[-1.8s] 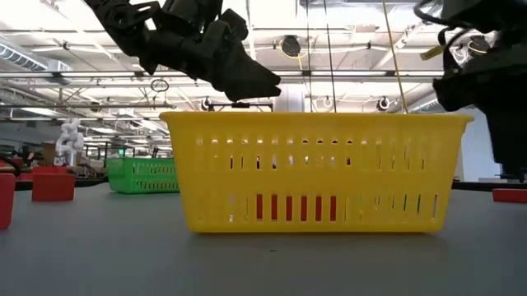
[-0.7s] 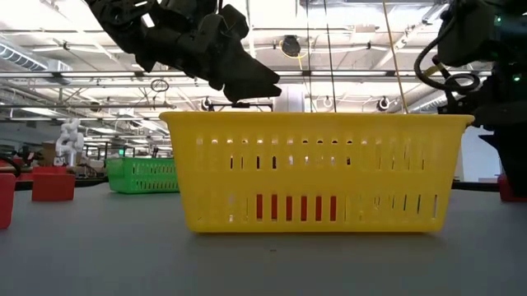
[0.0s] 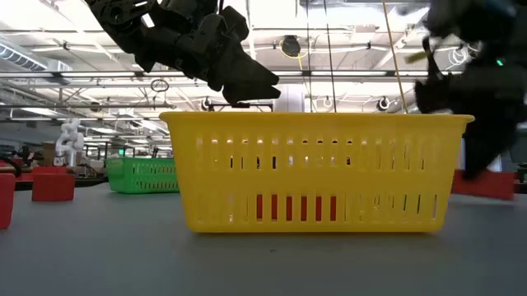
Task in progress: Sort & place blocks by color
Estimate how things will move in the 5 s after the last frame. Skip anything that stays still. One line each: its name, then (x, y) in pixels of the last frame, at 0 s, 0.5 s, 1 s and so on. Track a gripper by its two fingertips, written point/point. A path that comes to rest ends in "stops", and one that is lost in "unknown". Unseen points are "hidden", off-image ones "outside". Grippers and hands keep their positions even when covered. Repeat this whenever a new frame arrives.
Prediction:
flat red block: (482, 184) (376, 90) (362, 79) (354, 98) (307, 161) (262, 208) stops
robot's left gripper: (280, 93)/(277, 80) (279, 94)/(278, 80) (279, 97)/(279, 82) (278, 99)/(280, 84) (277, 100)/(280, 84) (278, 98)/(279, 84) (275, 105)/(275, 92) (269, 114)/(269, 103) (271, 111)/(271, 99) (272, 109)/(272, 96) (275, 103)/(274, 89)
robot's right gripper: (471, 172)/(472, 174) (369, 78)/(368, 85) (350, 66)/(347, 74) (353, 67)/(343, 86) (349, 55)/(330, 85) (312, 11)/(301, 39) (329, 87)/(324, 94) (390, 103)/(381, 113) (410, 149)/(398, 153) (406, 166)/(391, 170) (400, 189)/(384, 186)

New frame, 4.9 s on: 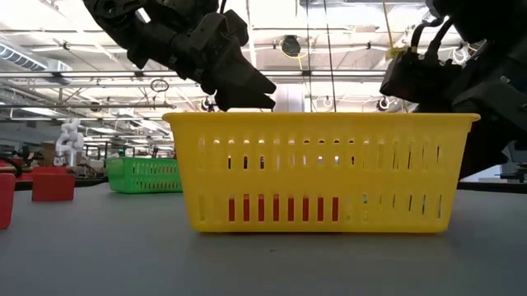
robot's left gripper: (274, 104)/(274, 89) (274, 104)/(274, 90) (274, 104)/(274, 90) (274, 104)/(274, 90) (274, 104)/(274, 90) (270, 110)/(269, 96) (237, 134)/(246, 133) (219, 140)/(225, 139) (225, 160)/(230, 162) (222, 178)/(227, 181) (224, 185)/(226, 186)
robot's right gripper: (400, 187)/(384, 185) (398, 190)/(389, 188) (382, 147)/(377, 146) (389, 119)/(392, 116) (395, 127)/(400, 124) (390, 130)/(406, 122) (363, 114)/(384, 111) (346, 103)/(366, 105) (334, 77)/(352, 88) (333, 72)/(351, 82) (334, 77)/(352, 87)

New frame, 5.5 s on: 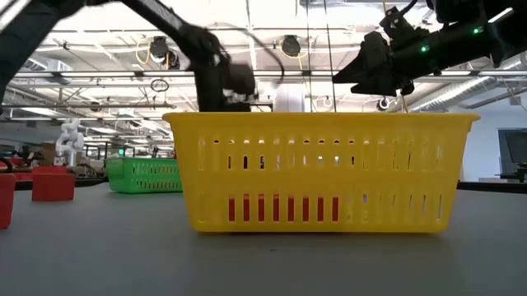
small red block: hidden (194, 113) (151, 144) hidden hidden hidden hidden hidden hidden hidden hidden
red cube block: (54, 187) (54, 187) (54, 187) (54, 187) (54, 187) (54, 187) (55, 187) (55, 187) (76, 172) (189, 54) (274, 34)
robot's left gripper: (219, 162)/(221, 162) (184, 119)/(187, 117) (141, 148)/(146, 149) (127, 146)/(138, 143) (95, 133)/(102, 130) (53, 157)/(62, 161) (41, 189)/(52, 190) (53, 190)/(63, 190) (69, 182)/(72, 181) (206, 49)/(206, 31) (283, 24)/(281, 3)

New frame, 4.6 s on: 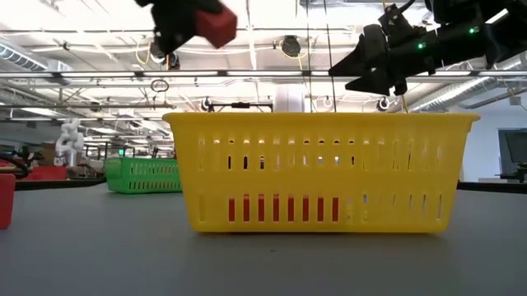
red cube block: (216, 25) (289, 36) (319, 120) (352, 192) (359, 206) stops
large red block: (4, 201) (4, 201) (4, 201) (4, 201) (4, 201) (4, 201) (41, 179) (134, 126) (227, 72) (250, 155) (249, 200)
robot's left gripper: (222, 35)/(220, 15) (295, 30)/(294, 10) (320, 83)/(321, 62) (253, 78)/(242, 48) (63, 108)/outside (1, 189)/outside (15, 202)/outside (188, 64)/(171, 51) (245, 88)/(235, 76) (251, 95)/(226, 58) (128, 132)/(103, 119)
robot's right gripper: (330, 70)/(346, 83) (330, 65)/(346, 76) (329, 55)/(345, 73) (329, 55)/(345, 72) (330, 63)/(345, 78) (329, 59)/(345, 75) (329, 59)/(345, 75) (329, 59)/(345, 74) (329, 60)/(346, 75) stops

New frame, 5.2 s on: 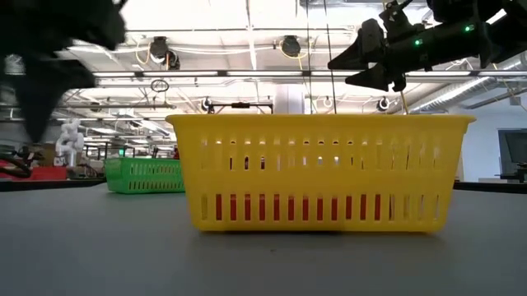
small green block: hidden hidden hidden hidden hidden hidden (125, 132) (214, 55) (286, 22) hidden hidden
robot's left gripper: (36, 143)/outside outside outside outside outside outside (30, 177)/(42, 179) (254, 40)/(261, 28) (290, 13)/(292, 12) (309, 13)/(313, 19) (299, 46)/(300, 51)
robot's right gripper: (329, 64)/(346, 78) (329, 63)/(346, 78) (327, 65)/(339, 83) (327, 65)/(337, 81) (327, 64)/(337, 80) (328, 67)/(337, 83) (327, 66)/(337, 83) (321, 44)/(325, 72) (319, 16)/(316, 61) (324, 4)/(316, 57) (314, 28)/(310, 75)

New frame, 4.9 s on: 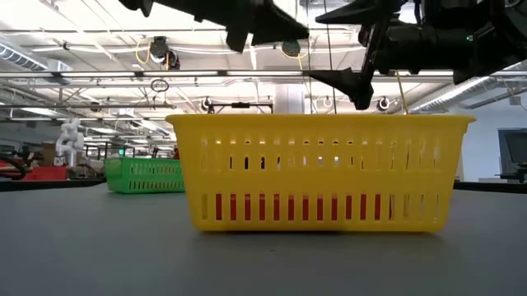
robot's left gripper: (306, 28)/(308, 33) (267, 99)/(272, 100) (269, 108)/(271, 103) (245, 106)/(247, 103) (243, 106)/(245, 102) (243, 105)/(245, 101) (223, 118)/(224, 114) (154, 103)/(157, 103) (121, 126)/(123, 127) (107, 148)/(111, 151) (111, 171)/(110, 178)
robot's right gripper: (314, 21)/(310, 71) (313, 108)/(328, 128) (295, 121)/(308, 130) (282, 178)/(301, 177) (287, 185)/(305, 183) (300, 191)/(308, 189) (294, 181)/(295, 181) (283, 169)/(286, 168) (239, 115)/(242, 117) (242, 64)/(245, 71) (252, 73)/(254, 78)

